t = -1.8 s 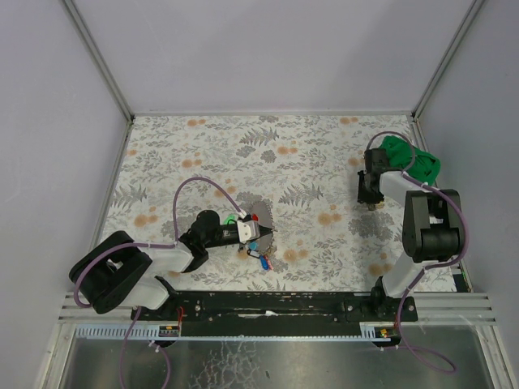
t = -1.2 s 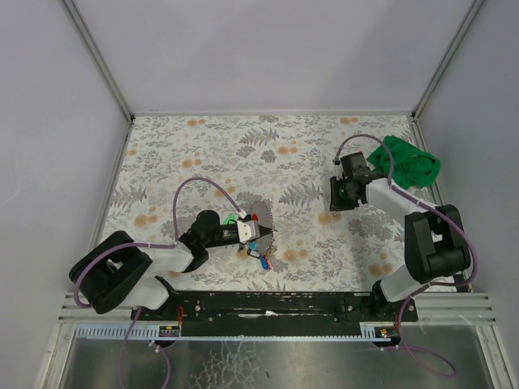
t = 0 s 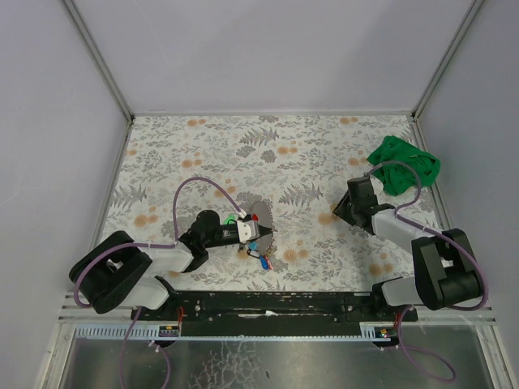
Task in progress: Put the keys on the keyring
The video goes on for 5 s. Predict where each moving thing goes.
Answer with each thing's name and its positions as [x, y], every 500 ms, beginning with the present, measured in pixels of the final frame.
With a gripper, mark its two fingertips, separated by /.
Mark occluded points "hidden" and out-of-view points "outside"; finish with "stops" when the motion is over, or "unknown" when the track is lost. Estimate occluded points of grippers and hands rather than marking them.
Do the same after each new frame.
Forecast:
key with yellow tag: hidden hidden hidden [348, 216] [342, 223] [330, 218] [328, 217] [329, 219] [329, 219] [326, 218] [317, 216]
robot's right gripper: [335, 210]/[341, 214] [334, 209]/[337, 210] [330, 207]/[330, 207] [344, 204]/[344, 204] [343, 217]/[343, 217] [321, 211]/[323, 209] [318, 208]/[323, 204] [320, 214]/[324, 211] [324, 212]/[326, 211] [327, 211]/[327, 211] [313, 215]/[313, 215]

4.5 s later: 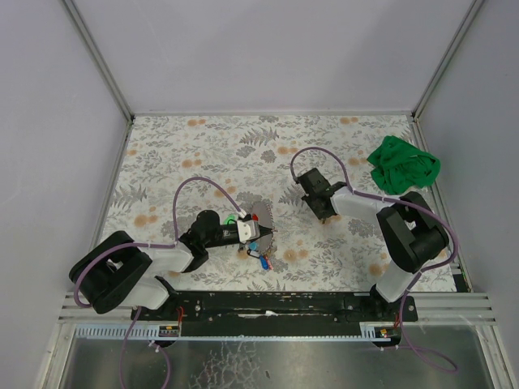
key with yellow tag: [326, 218] [317, 216] [311, 216] hidden hidden hidden hidden [293, 220] [291, 229] [287, 235] [284, 236]
robot's right gripper: [326, 212]/[326, 212] [312, 216]/[312, 216] [304, 216]/[305, 215] [302, 211]/[307, 209] [302, 216]/[306, 214] [302, 215]/[306, 213] [304, 214]/[304, 214] [298, 214]/[298, 214] [289, 228]/[289, 228] [284, 233]/[284, 233] [283, 236]/[283, 236]

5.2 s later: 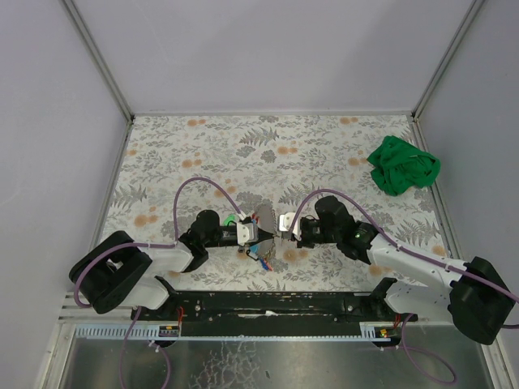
robot's left gripper: [275, 236]/[275, 236] [275, 237]/[275, 237] [275, 238]/[275, 238] [275, 238]/[275, 238] [275, 238]/[275, 238] [276, 240]/[276, 240] [277, 239]/[277, 239] [277, 238]/[277, 238] [277, 237]/[277, 237] [278, 233]/[278, 233] [281, 226]/[281, 226]

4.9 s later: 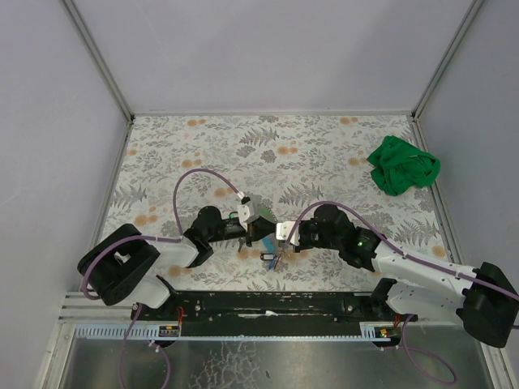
large metal keyring with colored tags: [269, 235] [273, 232] [279, 232] stops
robot's left gripper: [280, 226]/[280, 226] [279, 219]/[280, 221] [278, 217]/[279, 223] [282, 221]/[282, 226] [284, 223]/[285, 227] [285, 223]/[285, 223] [282, 217]/[282, 217] [280, 214]/[280, 214] [279, 213]/[279, 213] [276, 212]/[278, 217] [282, 219]/[283, 225]
robot's right gripper: [284, 231]/[284, 231] [287, 224]/[287, 224] stops

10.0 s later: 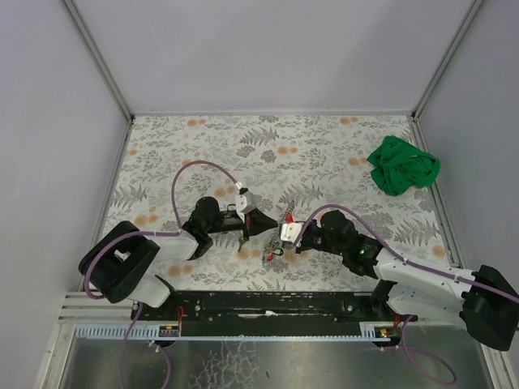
key with yellow tag: hidden hidden [277, 230] [277, 231] [276, 233] [276, 235] [276, 236] [277, 237] [281, 240] [277, 246] [276, 250]
robot's right gripper: [282, 228]/[282, 228] [281, 230]/[281, 229] [288, 233]/[290, 227] [285, 226]/[287, 219] [282, 227]/[284, 221] [281, 221]/[283, 217] [280, 224]/[281, 219] [283, 222]/[283, 222] [281, 221]/[281, 221] [277, 222]/[277, 222] [277, 223]/[277, 223]

